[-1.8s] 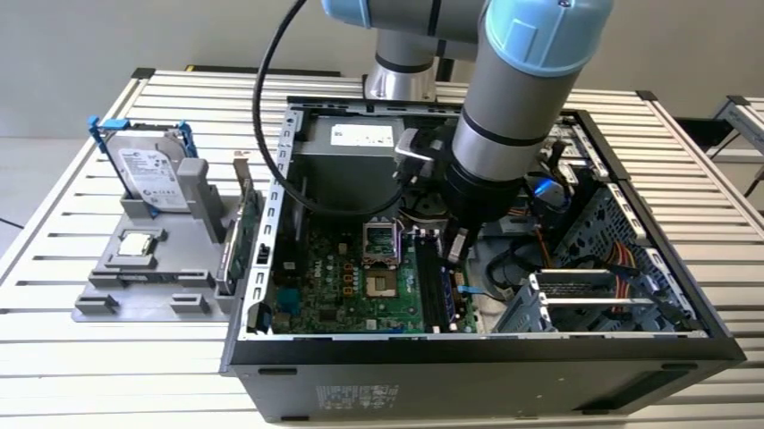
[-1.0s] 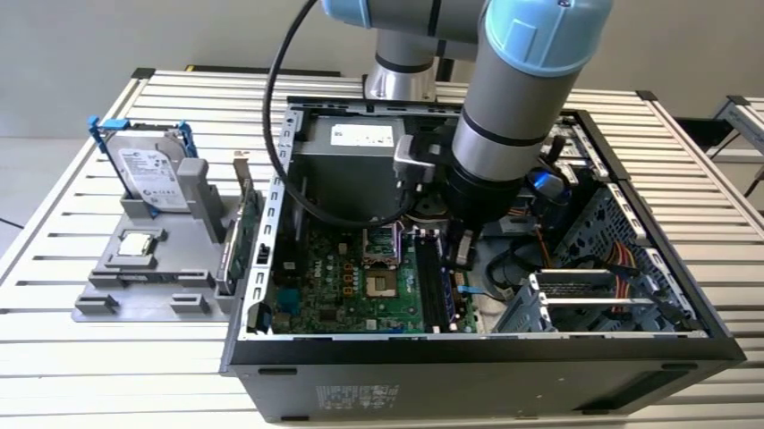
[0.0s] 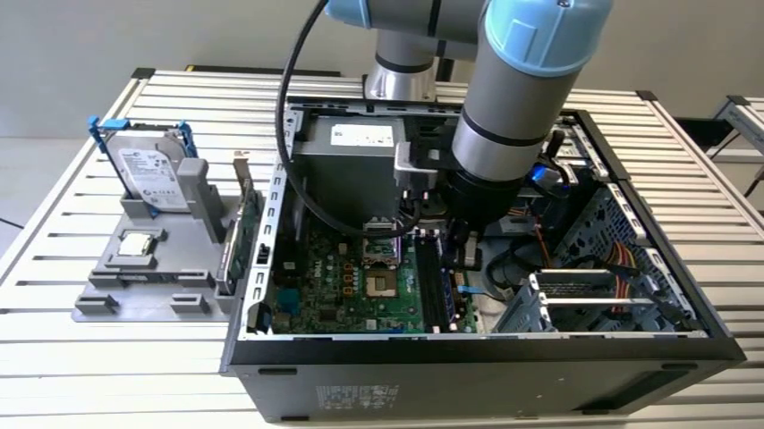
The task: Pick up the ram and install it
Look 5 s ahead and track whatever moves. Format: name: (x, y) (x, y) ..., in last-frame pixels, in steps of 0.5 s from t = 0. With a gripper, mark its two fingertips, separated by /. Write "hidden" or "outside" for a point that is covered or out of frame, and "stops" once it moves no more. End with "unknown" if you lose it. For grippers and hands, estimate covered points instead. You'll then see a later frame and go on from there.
gripper: (448, 265)/(448, 265) (447, 267)/(447, 267) (446, 269)/(446, 269) (446, 269)/(446, 269) (448, 262)/(448, 262) (451, 255)/(451, 255) (451, 251)/(451, 251) (452, 249)/(452, 249) (452, 249)/(452, 249) (453, 246)/(453, 246) (454, 242)/(454, 242)

